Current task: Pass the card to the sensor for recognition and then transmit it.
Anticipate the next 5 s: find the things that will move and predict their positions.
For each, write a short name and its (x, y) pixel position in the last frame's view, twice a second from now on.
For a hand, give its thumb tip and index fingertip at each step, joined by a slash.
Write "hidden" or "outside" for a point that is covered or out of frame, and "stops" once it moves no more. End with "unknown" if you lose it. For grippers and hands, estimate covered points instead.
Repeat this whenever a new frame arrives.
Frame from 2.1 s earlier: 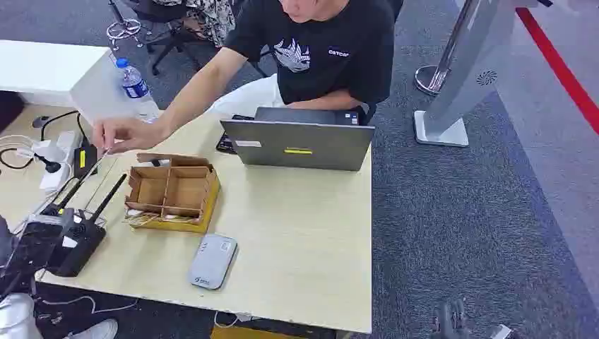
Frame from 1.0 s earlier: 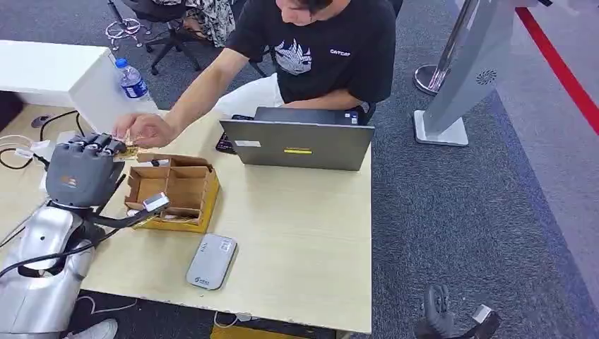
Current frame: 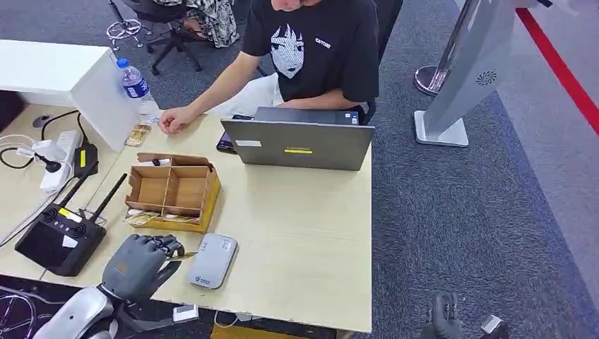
gold card: (182, 257) (205, 261) (214, 250) (206, 221) (148, 150) (128, 128) (155, 137) (182, 145) (182, 145) (182, 145) hidden
left robot hand: (179, 261)/(181, 250) (200, 262)/(203, 251) (207, 250)/(212, 238) (197, 225)/(204, 210) (140, 153)/(140, 140) (123, 135)/(121, 117) (159, 196)/(163, 165) (196, 257)/(206, 213) (193, 249)/(203, 206) (190, 242)/(201, 199) (188, 237)/(198, 200)
right robot hand: (438, 297)/(450, 294) (433, 291)/(445, 287) (431, 288)/(443, 284) (431, 288)/(444, 285) (423, 284)/(435, 279) (418, 280)/(431, 276) (428, 288)/(441, 285) (437, 297)/(450, 294) (434, 294)/(446, 291) stops
human hand on the left: (170, 130)/(165, 129) (170, 130)/(164, 129) (169, 129)/(164, 128) (169, 128)/(164, 128) (150, 142)/(149, 169) (127, 118)/(122, 116) (154, 130)/(144, 132) (181, 142)/(166, 148) (177, 144)/(165, 149) (180, 147)/(169, 153) (204, 155)/(182, 169)

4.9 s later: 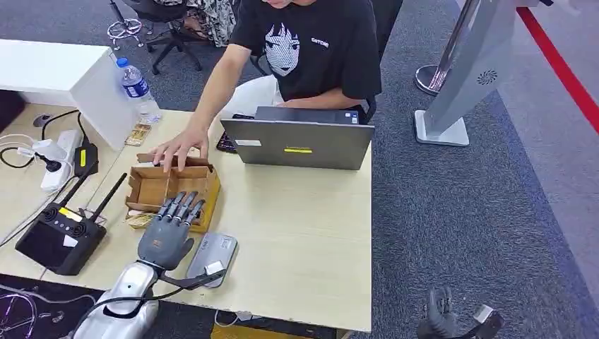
gold card: (142, 217) hidden hidden hidden hidden hidden hidden hidden (170, 221) (164, 184) (152, 115)
left robot hand: (192, 241)/(202, 201) (174, 221)/(179, 197) (156, 201)/(156, 193) (170, 225)/(168, 179) (171, 228)/(172, 182) (166, 232)/(169, 185) (166, 234)/(170, 187) (167, 235)/(171, 193) (168, 227)/(170, 209) (161, 188)/(157, 177) (151, 119)/(148, 107)
human hand on the left: (204, 155)/(182, 169) (204, 155)/(183, 169) (203, 155)/(184, 169) (202, 155)/(184, 169) (201, 157)/(185, 169) (201, 159)/(185, 172) (201, 160)/(183, 173) (199, 161)/(182, 173) (199, 161)/(182, 173) (201, 160)/(182, 172) (160, 109)/(149, 109)

